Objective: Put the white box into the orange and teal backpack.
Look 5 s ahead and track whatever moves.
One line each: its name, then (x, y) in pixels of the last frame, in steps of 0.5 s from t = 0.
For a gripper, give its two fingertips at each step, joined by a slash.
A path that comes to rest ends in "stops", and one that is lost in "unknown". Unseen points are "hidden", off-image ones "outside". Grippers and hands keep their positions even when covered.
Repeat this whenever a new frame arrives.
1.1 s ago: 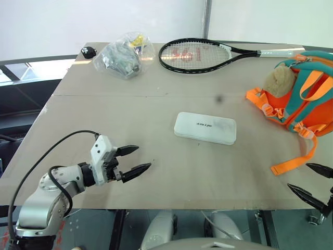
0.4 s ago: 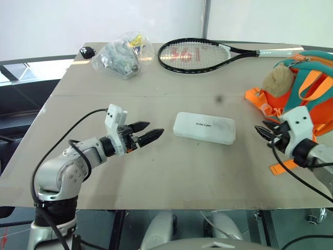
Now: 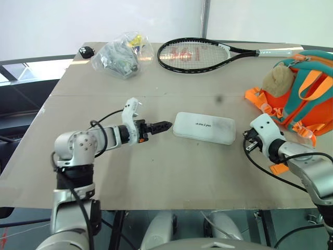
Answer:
white rectangular box: (204, 128) (201, 125) (196, 123) (194, 116) (184, 101) (174, 105) (165, 106) (157, 95) (150, 86) (131, 71) hidden
orange and teal backpack: (303, 94) (303, 94) (303, 94) (303, 94) (302, 93) (299, 87) (296, 82) (291, 82) (264, 85) (223, 93) (229, 97)
beige plush keychain: (278, 81) (278, 81) (278, 81) (278, 81) (277, 78) (272, 66) (268, 56) (261, 54) (231, 60) (176, 83) (183, 97)
left gripper: (173, 124)/(167, 125) (188, 118)/(182, 121) (191, 121)/(186, 124) (187, 117)/(182, 121) (178, 105)/(174, 109) (170, 109)/(166, 113) (162, 110)/(159, 114) (156, 100)/(153, 104) (150, 91)/(148, 96) (133, 78)/(132, 84) (165, 90)/(163, 92)
right gripper: (243, 134)/(251, 130) (229, 132)/(238, 128) (229, 130)/(240, 124) (256, 124)/(274, 116) (290, 114)/(318, 110) (285, 99)/(299, 95) (278, 85)/(282, 81) (261, 76)/(265, 77) (230, 76)/(235, 78) (208, 108)/(214, 106) (218, 113)/(224, 110)

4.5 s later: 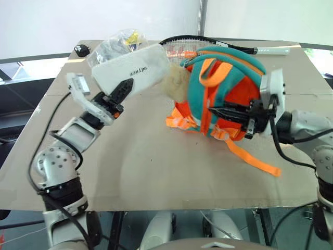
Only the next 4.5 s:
orange and teal backpack: (223, 93) (229, 97) (236, 102) (234, 104) (218, 102) (218, 100) (220, 102) (216, 96) (221, 95) (241, 87)
beige plush keychain: (176, 83) (183, 97) (189, 110) (188, 114) (171, 86) (167, 89) (166, 75) (153, 111) (162, 123) (183, 116)
left gripper: (133, 78)/(132, 84) (165, 90)/(163, 92) (198, 102)/(194, 100) (215, 113)/(208, 104) (179, 111)/(167, 96) (174, 106)/(166, 98) (175, 80)/(171, 86) (160, 115)/(156, 118) (169, 126)/(165, 128) (189, 121)/(185, 123)
right gripper: (208, 108)/(214, 106) (218, 113)/(224, 110) (228, 118)/(233, 114) (233, 119)/(237, 115) (233, 114)/(237, 110) (231, 110)/(234, 106) (234, 114)/(237, 110) (248, 89)/(251, 86) (257, 85)/(260, 82) (270, 93)/(274, 90)

